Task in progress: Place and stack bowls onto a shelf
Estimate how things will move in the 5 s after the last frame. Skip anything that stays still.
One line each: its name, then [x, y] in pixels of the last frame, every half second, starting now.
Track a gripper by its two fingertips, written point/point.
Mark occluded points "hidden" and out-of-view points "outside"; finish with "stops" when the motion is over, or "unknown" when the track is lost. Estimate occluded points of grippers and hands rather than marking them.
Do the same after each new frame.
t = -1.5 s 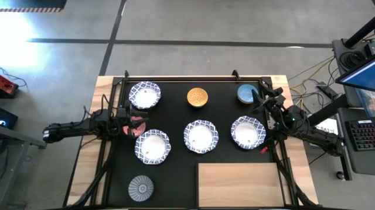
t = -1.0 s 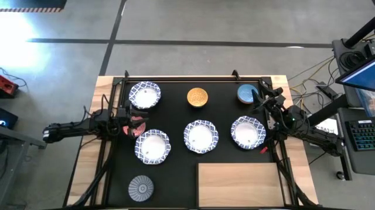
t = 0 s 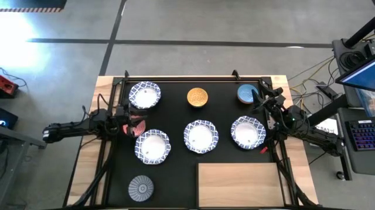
blue-rimmed white bowl: [145, 95] [145, 95] [145, 95] [145, 95] [145, 95] [146, 94] [148, 94] [152, 92] [159, 86] [178, 93] [197, 106]
left gripper: [148, 116]/[148, 110] [149, 109]/[146, 104] [146, 107]/[143, 103] [147, 107]/[144, 101] [151, 106]/[146, 99] [152, 103]/[148, 99] [151, 101]/[149, 99] [154, 100]/[152, 98] [158, 96]/[156, 94] [172, 105]/[171, 103] [189, 116]/[188, 113]

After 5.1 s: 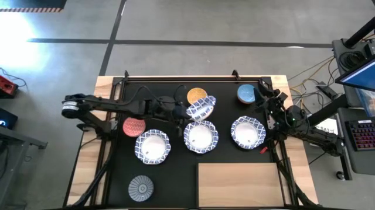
blue-rimmed white bowl: [201, 109] [207, 114] [210, 119] [210, 125] [210, 125] [213, 131] [217, 134] [220, 130] [220, 129] [219, 134] [219, 139]
left gripper: [192, 118]/[192, 116] [198, 125]/[197, 122] [201, 131]/[201, 129] [203, 137]/[202, 135] [203, 138]/[203, 136] [203, 142]/[203, 140] [204, 144]/[205, 142] [207, 140]/[208, 137] [208, 138]/[208, 136] [206, 142]/[207, 140] [204, 146]/[205, 143]
right gripper: [254, 88]/[258, 82] [256, 86]/[259, 81] [255, 88]/[257, 83] [251, 94]/[252, 89] [252, 97]/[251, 92] [252, 104]/[250, 97] [249, 113]/[248, 103] [244, 120]/[242, 110] [240, 127]/[237, 116] [237, 133]/[236, 122] [234, 139]/[236, 128]

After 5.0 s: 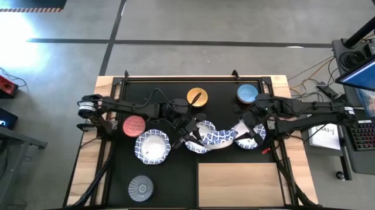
blue-rimmed white bowl: [219, 139] [219, 140] [220, 140] [220, 141] [226, 149] [221, 157] [218, 163] [215, 169] [216, 172] [218, 175] [219, 177]
left gripper: [204, 146]/[205, 143] [204, 147]/[206, 142] [204, 148]/[206, 141] [200, 148]/[204, 139] [202, 137]/[207, 131] [205, 130]/[207, 128] [202, 123]/[204, 119] [198, 116]/[201, 110] [192, 113]/[194, 106] [185, 110]/[186, 102] [176, 111]/[177, 104]
right gripper: [234, 139]/[236, 128] [233, 141]/[235, 133] [232, 142]/[234, 138] [232, 143]/[233, 141] [229, 150]/[231, 147] [224, 162]/[226, 159] [221, 161]/[222, 158] [217, 160]/[217, 157] [218, 164]/[219, 161] [220, 167]/[221, 165] [220, 169]/[221, 166]

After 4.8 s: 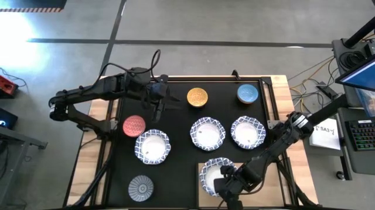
blue-rimmed white bowl: [152, 146] [152, 146] [152, 146] [152, 146] [153, 147] [154, 147] [157, 144] [167, 130] [180, 120] [189, 113] [191, 111]
left gripper: [181, 108]/[182, 100] [169, 116]/[170, 109] [157, 124]/[157, 117] [147, 131]/[147, 125] [146, 132]/[147, 127] [145, 133]/[146, 129] [146, 132]/[147, 129] [156, 123]/[158, 120] [168, 113]/[169, 111] [177, 105]/[178, 103] [182, 101]/[183, 99]
right gripper: [221, 170]/[221, 167] [218, 169]/[219, 166] [215, 168]/[217, 164] [213, 166]/[215, 162] [214, 162]/[216, 157] [214, 158]/[216, 152] [214, 153]/[216, 146] [214, 148]/[215, 141] [211, 135]/[212, 126] [206, 117]/[208, 108] [203, 109]/[205, 101]

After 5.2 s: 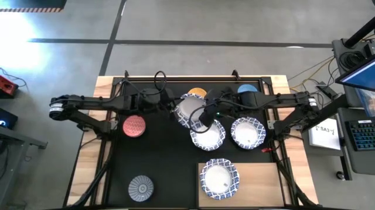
blue-rimmed white bowl: [192, 111] [193, 112] [196, 113] [205, 119] [217, 137] [221, 157] [222, 170] [221, 176] [220, 183] [219, 187] [217, 188]
right gripper: [203, 109]/[204, 100] [203, 105]/[204, 102] [204, 105]/[205, 102] [211, 108]/[213, 106] [221, 123]/[222, 121] [221, 142]/[223, 139] [218, 155]/[220, 152] [217, 160]/[218, 158] [215, 166]/[217, 164] [214, 170]/[216, 168] [213, 171]/[215, 168]

